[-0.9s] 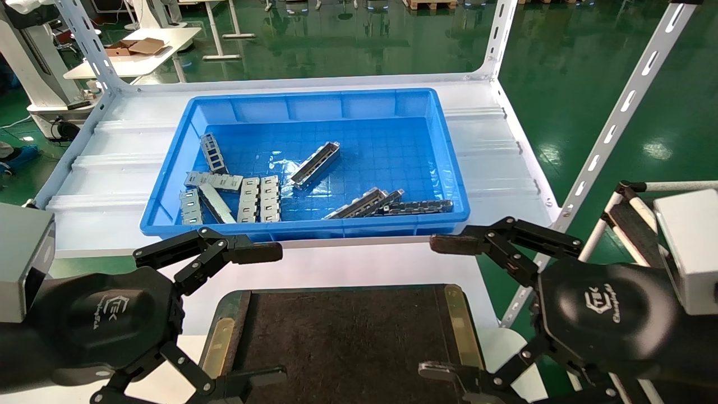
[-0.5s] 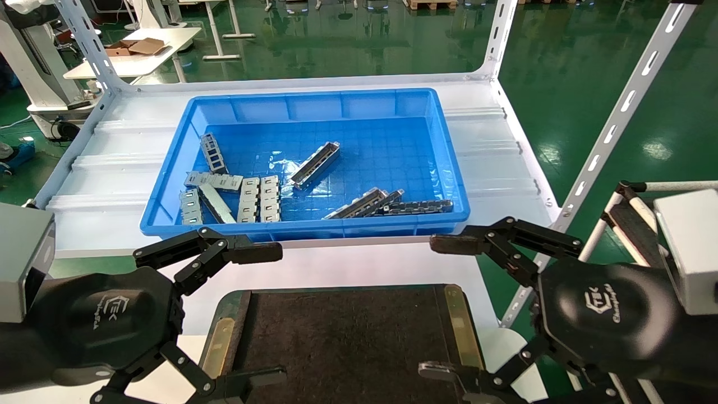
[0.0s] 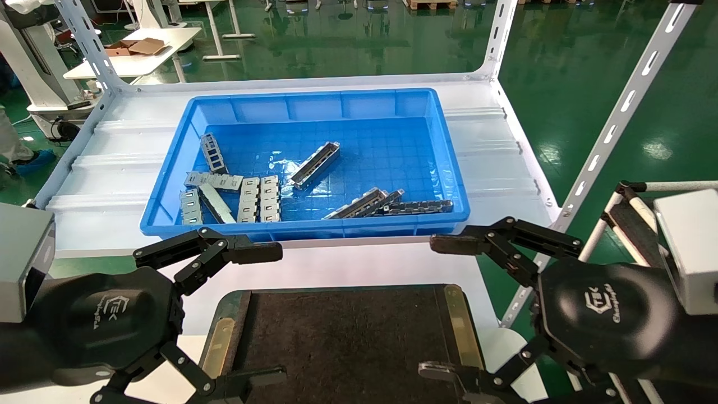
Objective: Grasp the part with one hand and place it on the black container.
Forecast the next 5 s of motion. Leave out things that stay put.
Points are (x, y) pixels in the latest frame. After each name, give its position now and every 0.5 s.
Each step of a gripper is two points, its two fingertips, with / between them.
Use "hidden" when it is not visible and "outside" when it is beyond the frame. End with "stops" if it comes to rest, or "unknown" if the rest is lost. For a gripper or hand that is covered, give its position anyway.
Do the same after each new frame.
slotted metal bracket: (315, 164) (315, 164) (315, 164) (315, 164) (315, 164) (315, 164) (315, 164) (314, 163) (313, 163) (312, 144) (347, 143)
robot's left gripper: (246, 359)/(250, 253) (246, 359)/(250, 253) (256, 337)/(255, 239) (297, 251)/(282, 184) (315, 178)/(290, 136) (321, 158)/(292, 130) (322, 164)/(291, 140) (313, 168)/(285, 149) (308, 165)/(291, 153) (306, 144)/(297, 139) (334, 136)/(326, 128)
robot's right gripper: (445, 361)/(450, 261) (445, 361)/(450, 261) (445, 361)/(450, 261) (446, 361)/(450, 261) (446, 361)/(450, 261) (446, 361)/(450, 261) (445, 361)/(449, 261) (440, 353)/(445, 266) (431, 332)/(435, 280) (428, 312)/(429, 295) (428, 306)/(428, 301)

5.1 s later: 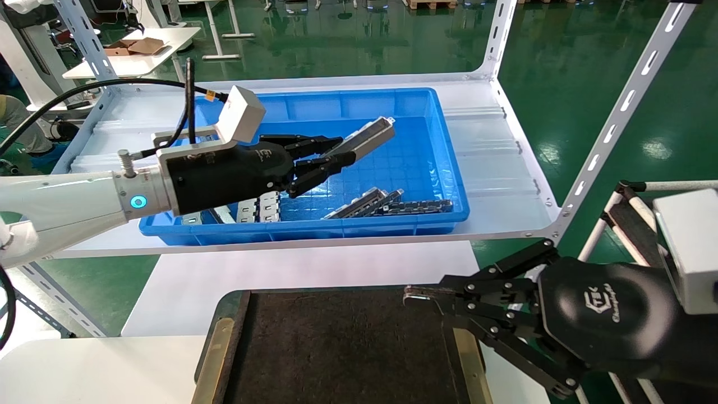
slotted metal bracket: (356, 144) (375, 245) (388, 337) (375, 341) (372, 331) (368, 327) (360, 325) stops
robot's left gripper: (337, 143)/(330, 135) (350, 238)/(345, 228) (367, 342)/(362, 332) (363, 347)/(356, 342) (364, 339)/(356, 337) (360, 334)/(352, 333) (351, 332)/(343, 333) (348, 335)/(339, 336) (350, 327)/(335, 330) (356, 311)/(329, 312) (356, 327)/(323, 318)
robot's right gripper: (428, 306)/(428, 301) (428, 306)/(428, 301) (428, 306)/(428, 301) (428, 306)/(428, 301) (428, 306)/(428, 301) (428, 306)/(428, 301) (428, 306)/(428, 301) (428, 307)/(428, 301) (428, 317)/(430, 291) (434, 339)/(438, 274) (443, 357)/(447, 263)

